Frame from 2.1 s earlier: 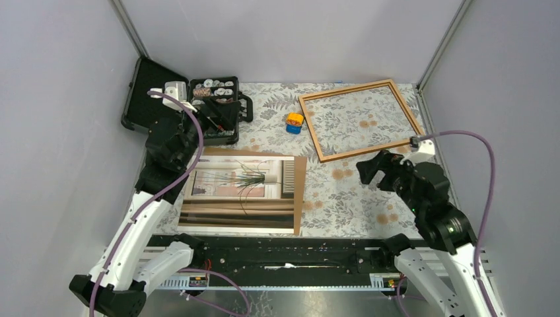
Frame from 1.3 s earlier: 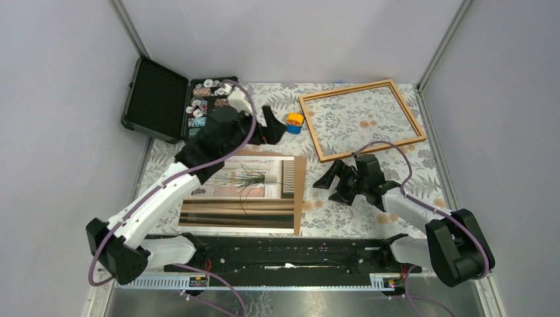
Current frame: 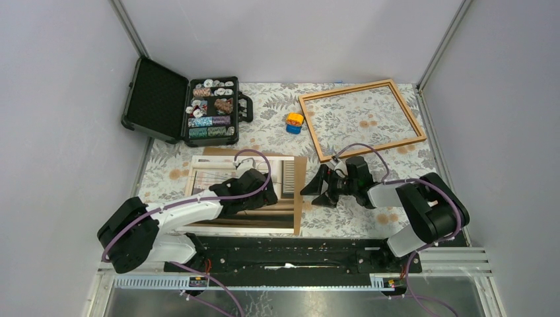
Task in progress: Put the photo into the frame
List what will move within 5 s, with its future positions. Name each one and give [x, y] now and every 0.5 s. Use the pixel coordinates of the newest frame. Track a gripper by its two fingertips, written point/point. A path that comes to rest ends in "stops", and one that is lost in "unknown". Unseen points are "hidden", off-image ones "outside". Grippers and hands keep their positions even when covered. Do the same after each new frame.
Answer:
clear glazing sheet: [246, 192] [246, 192] [246, 192] [246, 192] [247, 192] [248, 190] [249, 187] [310, 130] [364, 103] [365, 96] [368, 119]
robot's left gripper: [253, 203]/[276, 198] [254, 202]/[276, 197] [255, 202]/[277, 197] [255, 202]/[278, 197] [257, 201]/[279, 196] [257, 201]/[279, 196] [255, 179]/[278, 176] [251, 124]/[279, 125] [245, 110]/[274, 114] [232, 121]/[262, 124] [217, 119]/[247, 119]
robot's right gripper: [301, 193]/[312, 202] [297, 194]/[306, 202] [298, 195]/[306, 203] [298, 196]/[305, 204] [297, 193]/[302, 198] [290, 194]/[293, 197] [296, 193]/[296, 193] [328, 169]/[328, 169] [406, 134]/[406, 134] [386, 101]/[386, 101] [361, 121]/[361, 121]

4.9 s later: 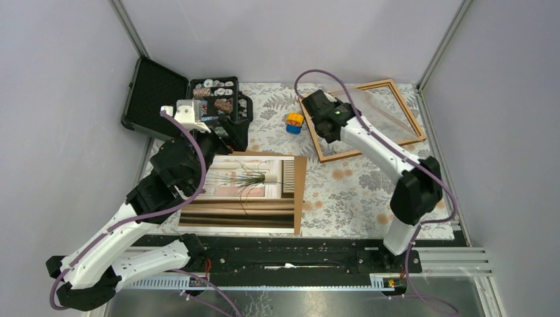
robot's left gripper: [218, 119]/[247, 120] [218, 119]/[248, 118] [218, 120]/[247, 118] [221, 120]/[251, 119] [225, 120]/[255, 120] [228, 121]/[258, 121] [230, 121]/[260, 121] [233, 122]/[262, 122] [239, 120]/[269, 120] [234, 126]/[263, 126] [232, 125]/[260, 125]
robot's right gripper: [363, 118]/[363, 118] [349, 134]/[350, 133] [335, 149]/[345, 139] [314, 152]/[336, 142] [359, 155]/[375, 169] [372, 154]/[374, 167] [376, 147]/[376, 151] [378, 136]/[378, 141] [380, 137]/[380, 137] [381, 134]/[381, 134] [382, 132]/[382, 132]

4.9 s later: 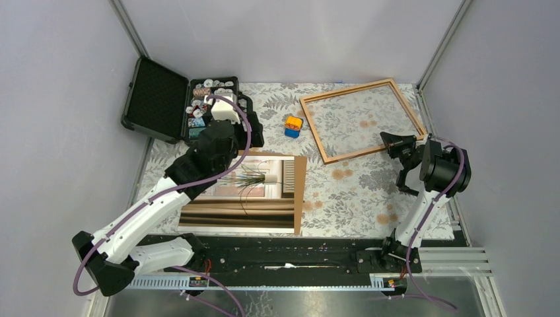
wooden picture frame: [362, 119] [362, 119] [362, 119] [362, 119] [362, 119] [362, 119] [364, 120] [363, 119] [364, 124] [368, 136] [369, 138]
clear glazing sheet: [362, 119] [362, 119] [362, 119] [362, 119] [362, 119] [362, 119] [364, 120] [363, 119] [364, 124] [368, 136] [369, 138]
robot's right gripper: [382, 132]/[382, 132] [382, 131]/[382, 131] [382, 132]/[382, 132] [379, 134]/[379, 134] [379, 136]/[379, 136] [379, 136]/[379, 136] [380, 133]/[378, 142] [375, 125]/[377, 139] [372, 132]/[377, 147] [379, 149]/[382, 161] [376, 159]/[376, 162]

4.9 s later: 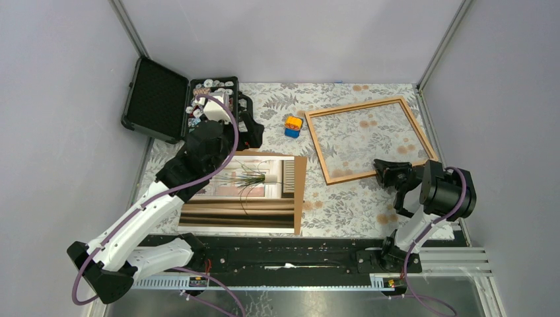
robot's left gripper: [235, 127]/[262, 125] [236, 127]/[263, 126] [237, 127]/[263, 126] [236, 127]/[263, 126] [236, 127]/[263, 126] [239, 128]/[265, 127] [282, 155]/[301, 153] [316, 170]/[323, 167] [335, 158]/[335, 158] [333, 160]/[333, 160] [329, 160]/[329, 160]
robot's right gripper: [376, 159]/[375, 162] [381, 152]/[381, 152] [383, 145]/[383, 145] [386, 138]/[386, 138] [387, 137]/[387, 137] [389, 131]/[389, 131] [389, 133]/[389, 133] [389, 133]/[389, 133] [390, 132]/[390, 132] [390, 133]/[390, 137] [388, 146]/[386, 155]

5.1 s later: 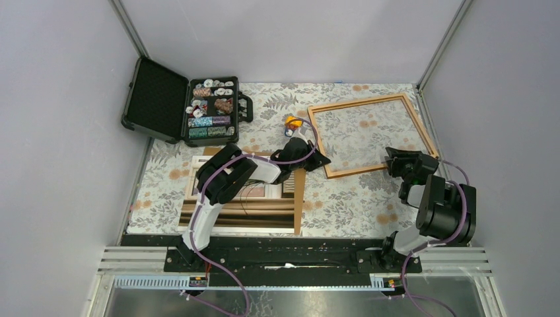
robot's right gripper: [388, 147]/[387, 155] [386, 153]/[386, 154] [385, 153]/[385, 153] [384, 152]/[384, 152] [383, 152]/[383, 152] [384, 150]/[384, 150] [386, 146]/[384, 153] [393, 142]/[391, 151] [393, 144]/[393, 146] [391, 145]/[391, 145] [393, 139]/[393, 139]

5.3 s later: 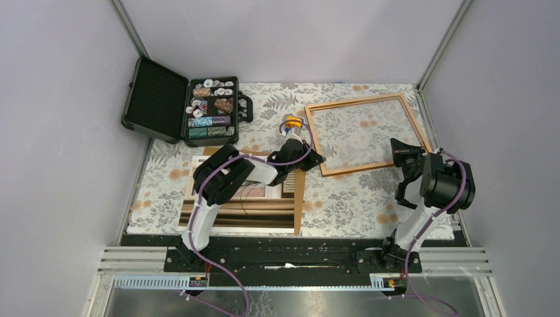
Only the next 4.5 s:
robot's right gripper: [393, 138]/[393, 138] [394, 136]/[394, 136] [393, 139]/[393, 139] [393, 140]/[393, 140] [392, 141]/[392, 141] [392, 142]/[392, 142] [390, 141]/[390, 141] [374, 136]/[373, 144] [361, 144]/[361, 145] [363, 137]/[363, 137]

